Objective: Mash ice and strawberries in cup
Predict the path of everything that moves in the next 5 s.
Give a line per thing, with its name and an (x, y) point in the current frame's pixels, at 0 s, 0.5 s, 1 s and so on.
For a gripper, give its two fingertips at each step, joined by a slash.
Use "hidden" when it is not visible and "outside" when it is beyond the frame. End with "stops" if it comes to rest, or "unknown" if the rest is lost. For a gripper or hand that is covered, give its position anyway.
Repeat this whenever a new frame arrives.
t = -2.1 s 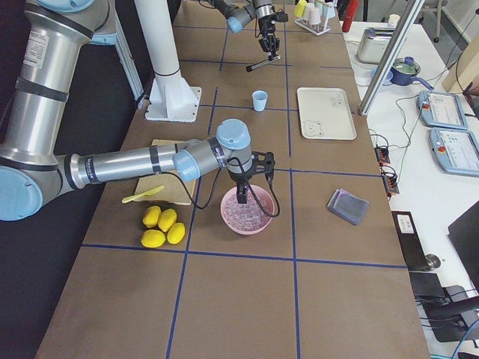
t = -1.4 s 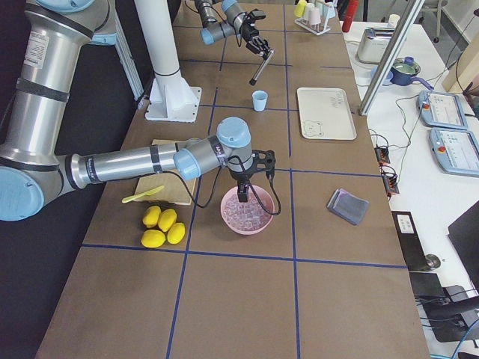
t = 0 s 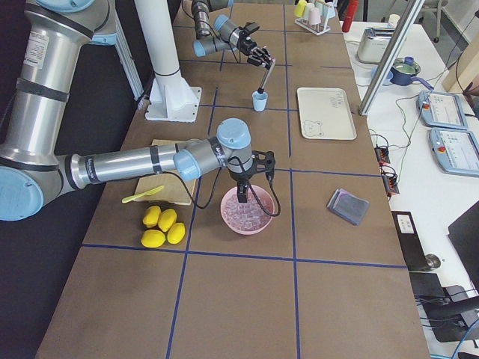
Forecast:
metal muddler with black tip: (266, 76) (265, 81) (263, 86) (263, 84) (264, 79) (264, 75) (275, 61) (281, 47) (274, 38) (266, 29) (263, 27)
robot's left gripper: (274, 68)/(270, 70) (273, 73)/(270, 75) (271, 77)/(267, 79) (270, 77)/(267, 80) (270, 75)/(267, 78) (272, 64)/(268, 67) (283, 46)/(280, 49) (294, 41)/(292, 45) (288, 26)/(287, 29) (275, 26)/(274, 29) (271, 28)/(271, 31)

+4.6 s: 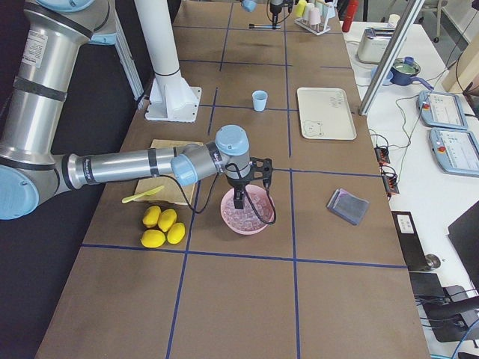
robot's left gripper: (274, 26)/(273, 29) (271, 28)/(271, 31) (269, 29)/(269, 32) (269, 29)/(269, 32) (269, 30)/(269, 33) (270, 32)/(270, 35) (270, 32)/(270, 35) (271, 27)/(270, 36) (268, 18)/(265, 25) outside/(266, 3) outside
robot's right gripper: (244, 182)/(242, 205) (244, 182)/(242, 205) (244, 182)/(242, 205) (244, 182)/(242, 205) (244, 182)/(242, 205) (244, 183)/(242, 205) (244, 183)/(242, 206) (244, 182)/(242, 205) (244, 186)/(243, 209) (244, 210)/(244, 235) (242, 220)/(244, 245)

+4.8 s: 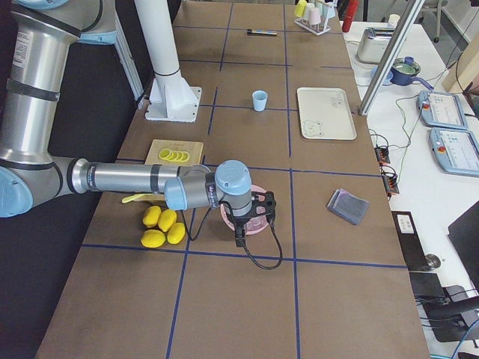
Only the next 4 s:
robot's right gripper: (242, 218)/(243, 243) (244, 219)/(246, 245) (246, 218)/(248, 243) (247, 218)/(249, 244) (259, 222)/(261, 248) (262, 222)/(264, 248) (261, 225)/(263, 251) (260, 226)/(262, 252) (259, 222)/(262, 248)

